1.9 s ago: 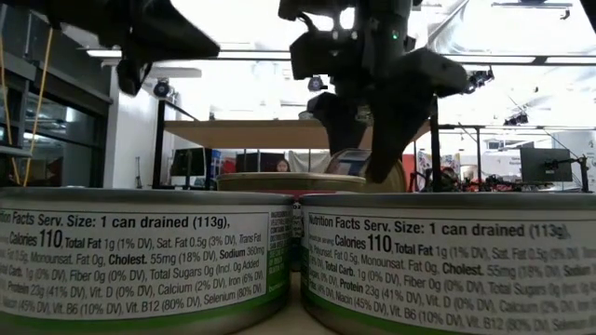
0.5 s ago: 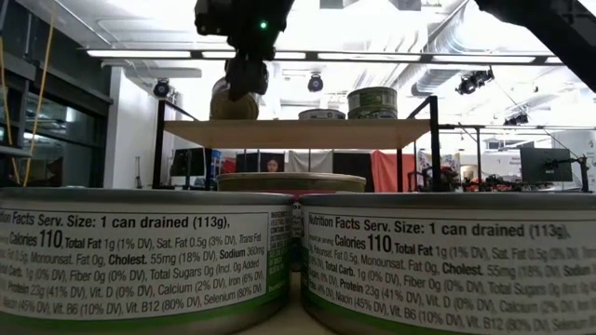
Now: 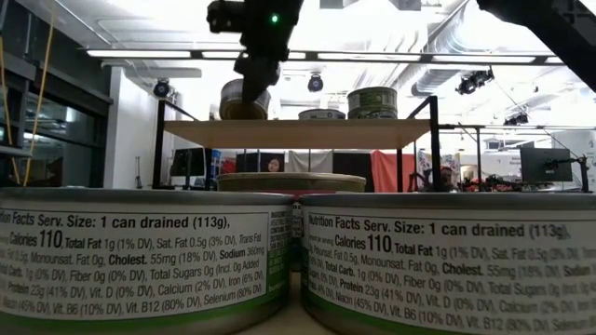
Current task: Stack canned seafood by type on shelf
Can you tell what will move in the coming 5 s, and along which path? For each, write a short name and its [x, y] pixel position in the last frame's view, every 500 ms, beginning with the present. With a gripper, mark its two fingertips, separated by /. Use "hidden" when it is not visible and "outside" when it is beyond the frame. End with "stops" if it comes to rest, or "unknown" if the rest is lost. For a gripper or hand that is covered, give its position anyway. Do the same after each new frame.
pink and blue salmon can: [245, 100] [254, 113] stops
robot's left gripper: outside outside outside outside [305, 10]/[305, 10] [309, 6]/[309, 6] [309, 8]/[309, 8] [307, 5]/[307, 5] outside [269, 24]/[269, 24] [296, 63]/[296, 63]
robot's right gripper: [245, 102]/[249, 90] [251, 95]/[256, 86] [256, 64]/[257, 71] [461, 109]/[460, 110] [516, 158]/[516, 158] [518, 179]/[518, 179] [514, 186]/[514, 186] [522, 199]/[522, 199] [550, 200]/[550, 200] [558, 205]/[558, 205] [504, 213]/[504, 213]

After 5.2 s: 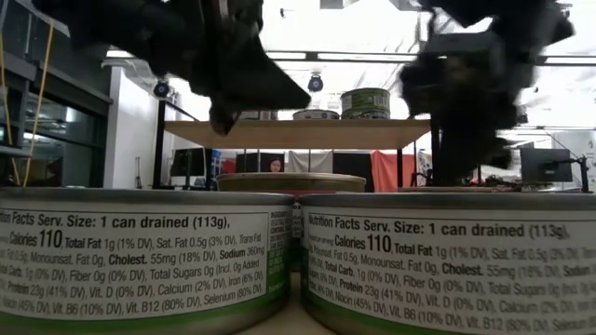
pink and blue salmon can: [447, 209] [374, 207] [374, 207] [371, 207] [350, 207] [335, 207] [335, 207] [335, 207] [334, 207] [312, 190] [249, 187]
robot's left gripper: [309, 103]/[309, 103] [323, 126]/[323, 126] [350, 185]/[350, 185] [343, 190]/[343, 190] [319, 196]/[319, 196] [320, 147]/[320, 147] [308, 164]/[308, 164] [298, 176]/[298, 176] [297, 185]/[297, 185] [281, 198]/[281, 198] [274, 206]/[274, 206]
robot's right gripper: [438, 207]/[438, 207] [391, 133]/[391, 133] [445, 210]/[445, 210] [412, 211]/[412, 211] [386, 161]/[386, 161] [402, 175]/[402, 175] [395, 178]/[395, 178] [385, 212]/[385, 212] [378, 207]/[378, 207] [355, 173]/[355, 173] [313, 106]/[313, 106]

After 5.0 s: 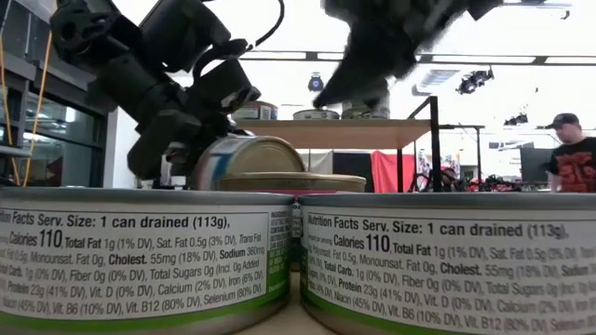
pink and blue salmon can: [249, 187] [223, 185] [241, 186] [258, 181] [261, 189] [272, 186] [276, 149] [265, 59] [258, 83] [253, 86] [254, 89]
robot's left gripper: [274, 206]/[274, 206] [219, 135]/[219, 135] [175, 14]/[175, 14] outside outside outside outside outside outside stops
robot's right gripper: [313, 106]/[313, 106] [248, 39]/[243, 57] [269, 102]/[235, 115] [277, 141]/[241, 146] [262, 144]/[237, 147] [279, 163]/[251, 164] [299, 119]/[284, 123] [257, 48]/[257, 43] [256, 84]/[256, 73] [254, 93]/[254, 78] [252, 71]/[255, 63]

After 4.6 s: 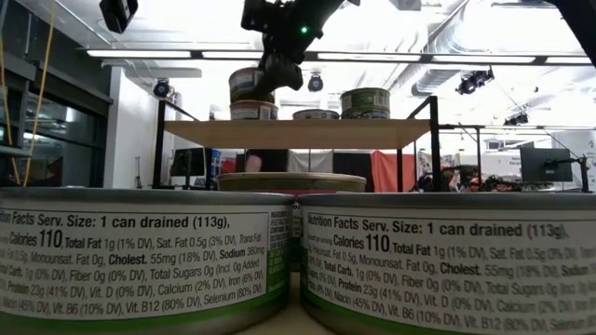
robot's left gripper: outside outside outside [204, 12]/[204, 12] [311, 57]/[311, 57] [288, 118]/[288, 118] [260, 168]/[260, 168] [257, 171]/[257, 171] [248, 172]/[248, 172] [246, 174]/[246, 174] [275, 169]/[275, 169]
robot's right gripper: [253, 94]/[254, 79] [254, 73]/[256, 65] [263, 38]/[265, 44] [445, 79]/[442, 81] [554, 117]/[554, 117] [463, 84]/[463, 84] [429, 94]/[429, 94] [427, 108]/[427, 108] [440, 107]/[440, 107] [440, 107]/[440, 107] [426, 113]/[426, 113]

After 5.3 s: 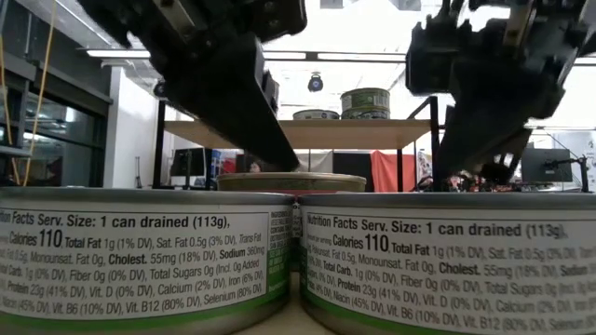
pink and blue salmon can: [292, 207] [322, 209] [347, 209] [356, 209] [356, 209] [359, 209] [285, 182] [292, 184] stops
robot's left gripper: [294, 171]/[294, 171] [316, 188]/[316, 188] [369, 191]/[369, 191] [333, 124]/[333, 124] [303, 165]/[303, 165] [312, 182]/[312, 182] [261, 228]/[261, 228] [207, 230]/[207, 230] [145, 140]/[145, 140] [138, 56]/[138, 56] outside
robot's right gripper: [442, 173]/[442, 173] [406, 168]/[406, 168] [437, 87]/[437, 87] [434, 112]/[434, 112] [436, 207]/[436, 207] [432, 209]/[432, 209] [410, 154]/[410, 154] [378, 79]/[378, 79] outside/[328, 2] [335, 102]/[273, 99] [344, 143]/[275, 134]

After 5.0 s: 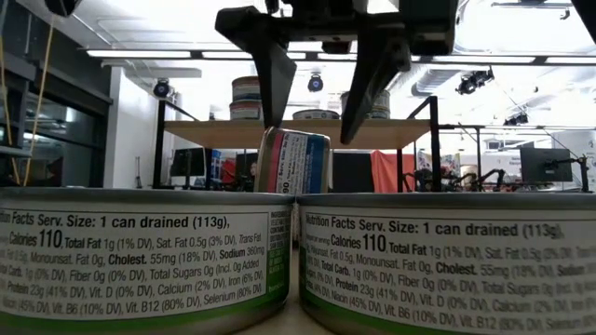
pink and blue salmon can: [292, 187] [282, 168] [248, 68] [251, 46] [257, 52] [255, 55] [252, 58] [251, 57] [252, 61] [250, 58] [248, 56]
robot's right gripper: [344, 143]/[275, 134] [330, 172]/[271, 159] [269, 50]/[250, 42] [260, 34]/[258, 21] [261, 63]/[259, 49] [255, 60]/[255, 48] [253, 59]/[253, 49] [253, 61]/[254, 53] [254, 66]/[257, 59] [259, 65]/[258, 54] [255, 62]/[254, 52]

